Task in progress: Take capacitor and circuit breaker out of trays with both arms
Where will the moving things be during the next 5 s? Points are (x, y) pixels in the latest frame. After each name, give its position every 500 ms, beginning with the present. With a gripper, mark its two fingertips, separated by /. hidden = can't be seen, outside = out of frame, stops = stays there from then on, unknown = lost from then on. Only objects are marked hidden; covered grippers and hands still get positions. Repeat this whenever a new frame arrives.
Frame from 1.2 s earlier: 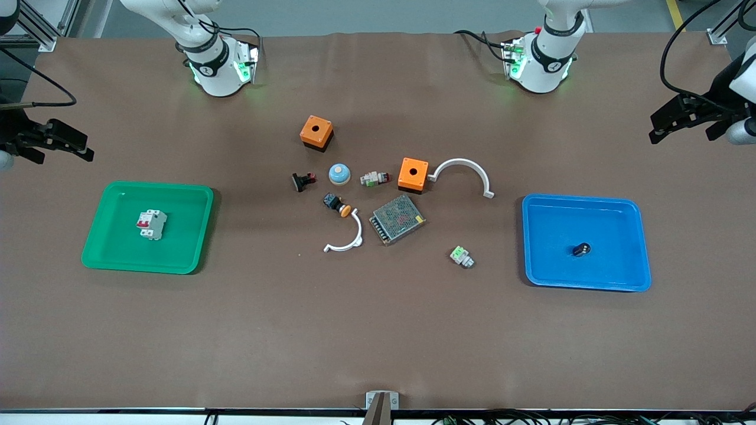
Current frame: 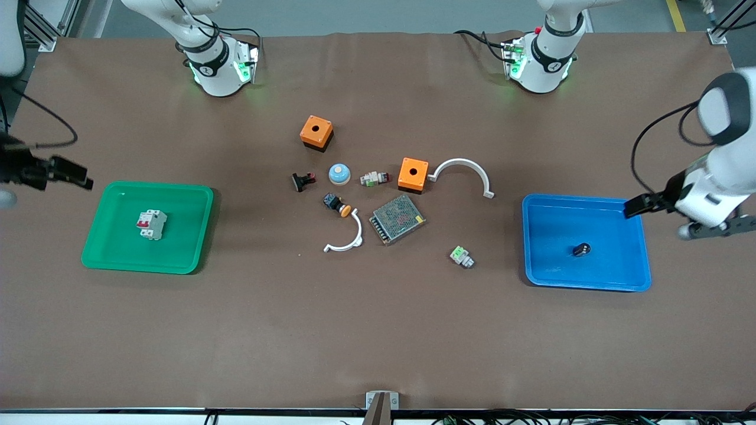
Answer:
white and red circuit breaker: (151, 224) (151, 224) (151, 224) (166, 227) (181, 230) (196, 234) (272, 236) (301, 234) stops
small black capacitor: (581, 249) (581, 249) (581, 249) (571, 245) (561, 241) (551, 238) (484, 223) (450, 220) (457, 220) stops
robot's left gripper: (628, 214)/(666, 209) (595, 242)/(626, 238) (584, 249)/(610, 244) (575, 252)/(597, 248) (575, 252)/(586, 250) (553, 241)/(564, 237) (482, 221)/(492, 214) (453, 218)/(461, 212) (453, 225)/(467, 213) (507, 252)/(533, 228) (601, 230)/(641, 211)
robot's right gripper: (47, 186)/(90, 185) (77, 232)/(114, 234) (116, 231)/(146, 235) (138, 228)/(165, 231) (150, 222)/(163, 223) (182, 230)/(195, 232) (274, 230)/(287, 232) (299, 228)/(311, 230) (298, 231)/(312, 234) (265, 241)/(298, 247) (151, 242)/(189, 243)

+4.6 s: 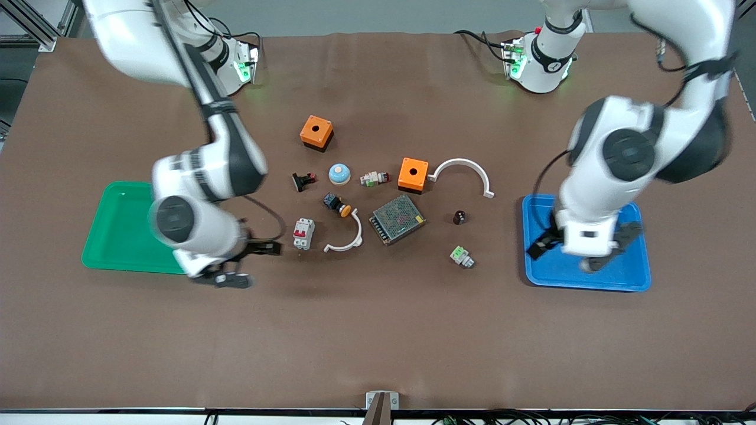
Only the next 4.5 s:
robot's left gripper: (534, 254)/(563, 229) (625, 208)/(671, 192) (663, 136)/(715, 130) (649, 132)/(699, 127) (640, 132)/(689, 129) (640, 133)/(690, 130) (640, 133)/(690, 130) (641, 133)/(691, 130) (641, 134)/(690, 131) (638, 142)/(689, 139)
robot's right gripper: (241, 247)/(276, 251) (126, 234)/(165, 234) (71, 223)/(113, 224) (58, 221)/(102, 223) (58, 211)/(101, 213) (53, 193)/(96, 195) (51, 172)/(94, 173) (46, 159)/(91, 160) stops

